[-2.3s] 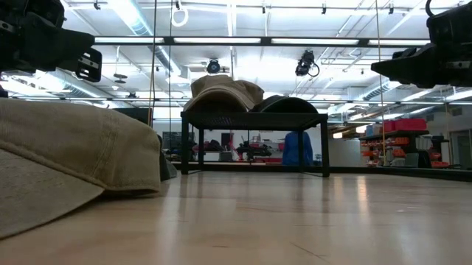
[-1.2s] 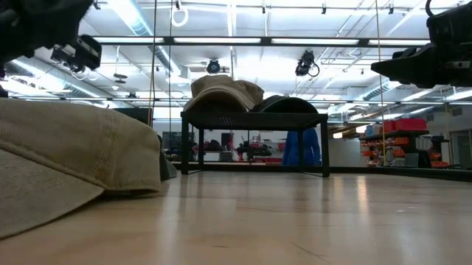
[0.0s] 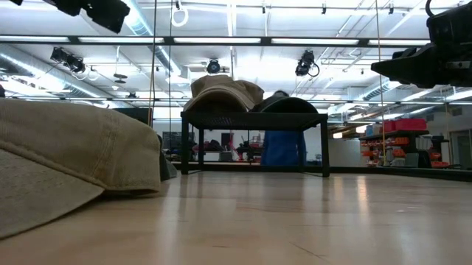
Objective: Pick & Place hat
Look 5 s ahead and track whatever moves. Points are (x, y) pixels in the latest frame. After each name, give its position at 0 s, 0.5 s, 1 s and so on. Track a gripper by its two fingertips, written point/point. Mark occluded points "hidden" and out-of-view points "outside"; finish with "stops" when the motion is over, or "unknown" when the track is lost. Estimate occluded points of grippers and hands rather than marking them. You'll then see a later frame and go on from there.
dark gray baseball cap: (120, 153) (120, 153) (120, 153) (120, 153) (120, 153) (120, 153) (120, 153) (121, 152) (134, 133) (167, 91) (206, 69)
robot's left gripper: (127, 9)/outside (139, 19)/(112, 9) (133, 52)/(102, 49) (126, 90)/(92, 92) (128, 110)/(96, 117) (124, 127)/(98, 132) (119, 128)/(104, 131) (111, 132)/(109, 133) (133, 110)/(132, 110) (172, 56)/(172, 56) (206, 23)/(206, 23)

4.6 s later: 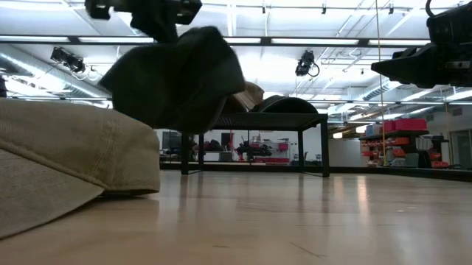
dark gray baseball cap: (174, 82) (214, 66) (257, 93) (286, 125) (277, 156) stops
robot's left gripper: (178, 47)/(178, 47) (211, 26)/(211, 26) (253, 50)/(252, 50) (282, 79)/(282, 78) (284, 90)/(283, 89) (273, 67)/(264, 64) (216, 60)/(188, 54) (162, 73)/(119, 66) (114, 97)/(61, 90) (109, 92)/(51, 85) (106, 128)/(53, 126)

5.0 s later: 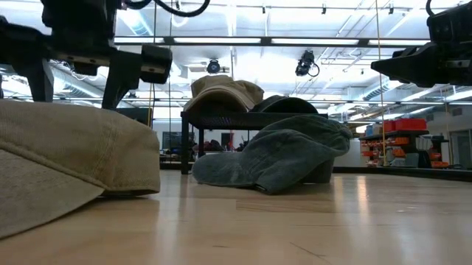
tan baseball cap: (63, 162) (64, 163) (67, 163) (68, 163) (68, 163) (68, 163) (68, 163) (68, 163) (69, 157) (72, 143) (87, 118)
robot's left gripper: (106, 128)/(53, 126) (101, 142)/(62, 142) (97, 143)/(81, 143) (110, 130)/(78, 129) (110, 118)/(76, 105) (110, 132)/(81, 115) (103, 148)/(75, 131) (99, 147)/(80, 134) (91, 142)/(87, 139) (103, 101)/(99, 98) (115, 32)/(112, 28)

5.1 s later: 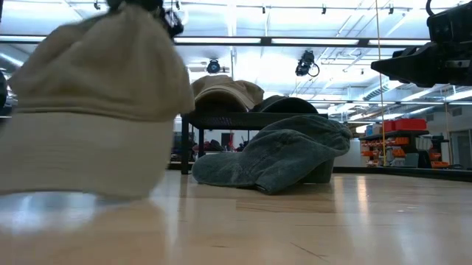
tan baseball cap: (93, 110) (161, 46) (201, 41) (195, 47) (208, 51) (210, 58) (213, 65) (217, 69) (220, 72) stops
robot's left gripper: (123, 14)/(119, 10) outside outside outside outside (208, 8)/(207, 8) (216, 32)/(214, 32) (226, 43)/(225, 44) (231, 47)/(230, 48) stops

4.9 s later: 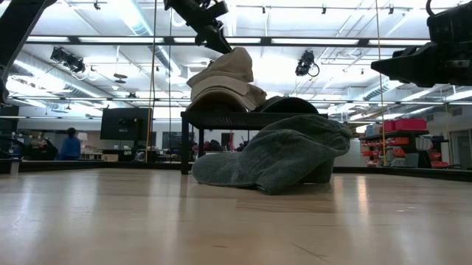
robot's left gripper: (230, 47)/(229, 50) (229, 36)/(229, 38) (208, 33)/(208, 32) (203, 33)/(203, 33) (212, 21)/(212, 21) (227, 28)/(227, 28) (218, 32)/(218, 32) (192, 41)/(192, 41) (135, 72)/(135, 72) (109, 83)/(109, 83) (98, 71)/(98, 71)

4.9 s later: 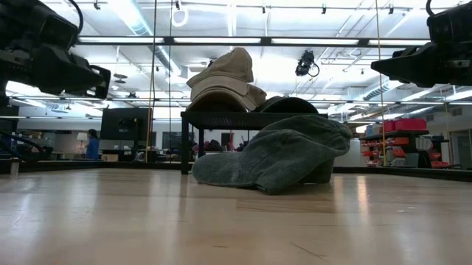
robot's left gripper: (99, 77)/(99, 77) (93, 47)/(93, 47) (101, 48)/(99, 47) (101, 44)/(98, 43) stops
robot's right gripper: (374, 67)/(373, 67) (374, 67)/(373, 67) (374, 67)/(373, 67) (374, 67)/(373, 67) (374, 67)/(373, 67) (374, 67)/(373, 67) (374, 65)/(372, 65) (381, 12)/(379, 14) outside outside outside

